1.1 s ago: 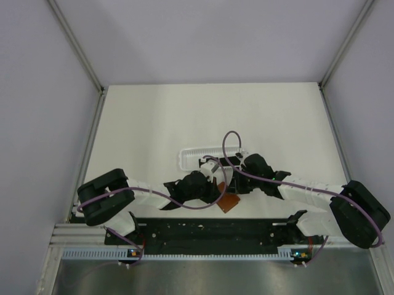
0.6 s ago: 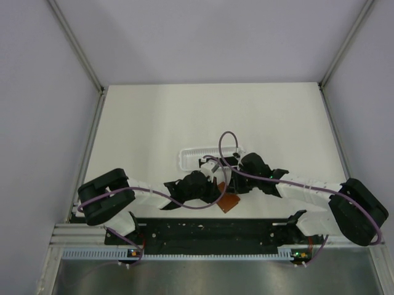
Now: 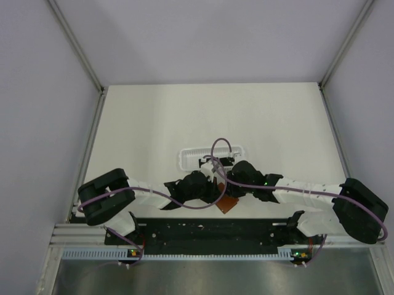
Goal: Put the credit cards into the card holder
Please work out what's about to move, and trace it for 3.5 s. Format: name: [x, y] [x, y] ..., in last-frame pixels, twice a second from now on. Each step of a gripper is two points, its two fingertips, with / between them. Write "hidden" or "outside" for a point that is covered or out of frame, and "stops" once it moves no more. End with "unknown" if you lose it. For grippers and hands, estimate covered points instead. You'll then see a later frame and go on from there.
brown leather card holder: [225, 199] [224, 199] [222, 199] [221, 199] [220, 199] [221, 202] [221, 208] [221, 208]
robot's left gripper: [222, 195]/[222, 195] [223, 195]/[223, 195] [222, 196]/[222, 196] [221, 195]/[221, 195] [216, 197]/[216, 197] [210, 199]/[210, 199] [201, 191]/[201, 191] [177, 174]/[185, 173]
robot's right gripper: [225, 192]/[226, 192] [226, 193]/[226, 193] [227, 195]/[227, 195] [226, 194]/[226, 194] [226, 195]/[226, 195] [225, 197]/[226, 197] [228, 190]/[232, 190] [233, 187]/[244, 187]

